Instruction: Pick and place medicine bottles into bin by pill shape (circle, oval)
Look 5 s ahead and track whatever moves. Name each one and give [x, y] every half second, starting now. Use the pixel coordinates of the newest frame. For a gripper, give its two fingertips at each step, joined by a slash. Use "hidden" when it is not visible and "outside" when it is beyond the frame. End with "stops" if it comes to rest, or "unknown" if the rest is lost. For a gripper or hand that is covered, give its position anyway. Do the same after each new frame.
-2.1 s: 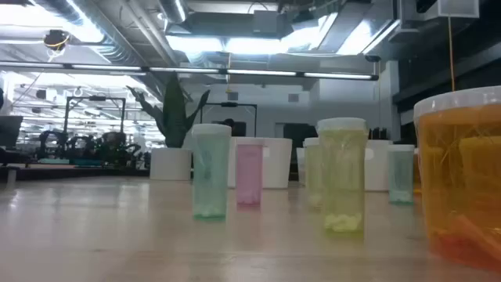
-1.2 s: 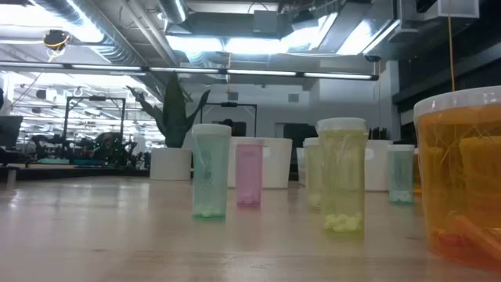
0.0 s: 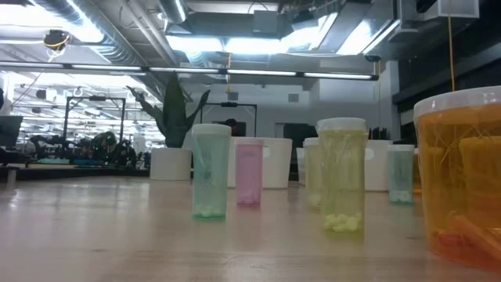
robot's left gripper: outside outside outside outside outside outside [212, 0]/[212, 0] outside [259, 16]/[257, 3] [256, 22]/outside [240, 114]/[234, 102]

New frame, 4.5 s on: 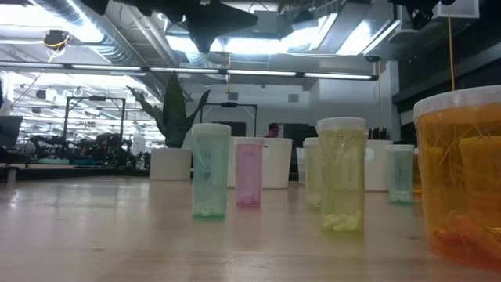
pink medicine bottle: [249, 172] [249, 172] [249, 172] [249, 172] [249, 172] [250, 155] [255, 80] [263, 126] [261, 147] [258, 161] [258, 167]
robot's left gripper: [256, 22]/outside [240, 114]/[234, 102] [232, 162]/[224, 158] [253, 155]/[246, 149] [265, 157]/[259, 153] [263, 153]/[259, 150] [259, 70]/[260, 67] [266, 116]/[269, 115] [264, 136]/[267, 135] [262, 152]/[266, 152] [261, 155]/[266, 154]

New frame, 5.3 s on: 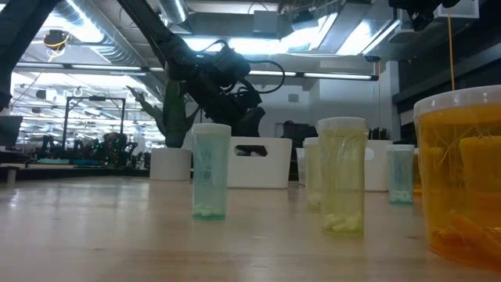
green medicine bottle: [211, 172] [211, 172] [211, 172] [211, 172] [211, 172] [211, 172] [211, 172] [211, 172] [211, 172] [243, 120] [248, 80]
robot's left gripper: [259, 156]/[265, 155] [266, 133]/[272, 131] [276, 47]/[277, 39] [182, 62]/[168, 44] [151, 156]/[134, 152] [173, 148]/[156, 143] [179, 149]/[151, 142] [224, 158]/[203, 153] [234, 149]/[215, 141] [250, 123]/[247, 118] [251, 53]/[255, 49]

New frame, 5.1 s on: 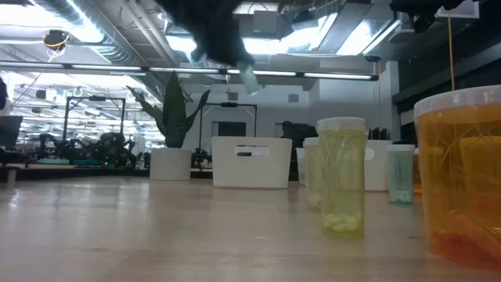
green medicine bottle: [247, 74] [234, 141] [240, 166] stops
robot's left gripper: [248, 67]/[252, 64] [236, 130]/[240, 130] [239, 153]/[243, 153] [238, 151]/[245, 152] [244, 125]/[251, 124] [261, 90]/[266, 84] [259, 53]/[262, 39] [264, 84]/[264, 71] [271, 96]/[272, 85] stops

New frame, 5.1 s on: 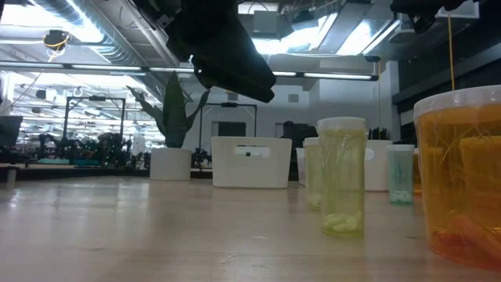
yellow medicine bottle: [319, 174] [319, 174] [319, 174] [319, 174] [319, 174] [319, 174] [319, 174] [322, 170] [304, 106] [263, 105] [265, 150]
robot's left gripper: [270, 97]/[272, 86] [271, 100]/[272, 89] [270, 160]/[272, 158] [273, 159]/[276, 154] [302, 147]/[307, 145] [320, 144]/[328, 140] [328, 154]/[337, 153] [330, 154]/[334, 153] [306, 75]/[311, 73] [265, 98]/[270, 97] [271, 146]/[276, 146]

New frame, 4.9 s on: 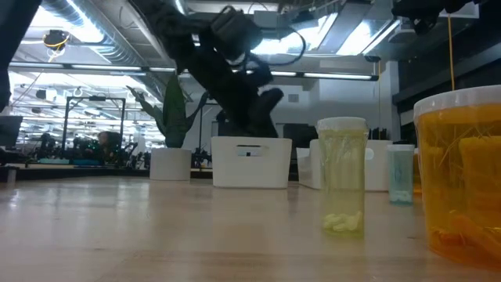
robot's left gripper: [271, 140]/[276, 140] [272, 153]/[278, 154] [271, 151]/[279, 152] [286, 100]/[296, 95] [294, 73]/[302, 62] [256, 87]/[255, 78] [178, 87]/[163, 83] [164, 85]/[153, 77] [157, 90]/[153, 81] [152, 114]/[150, 109] [153, 114]/[151, 110]
robot's right gripper: [393, 9]/[391, 12] [395, 13]/[393, 16] [395, 13]/[393, 16] [395, 13]/[393, 16] [395, 12]/[393, 15] outside outside outside outside outside outside

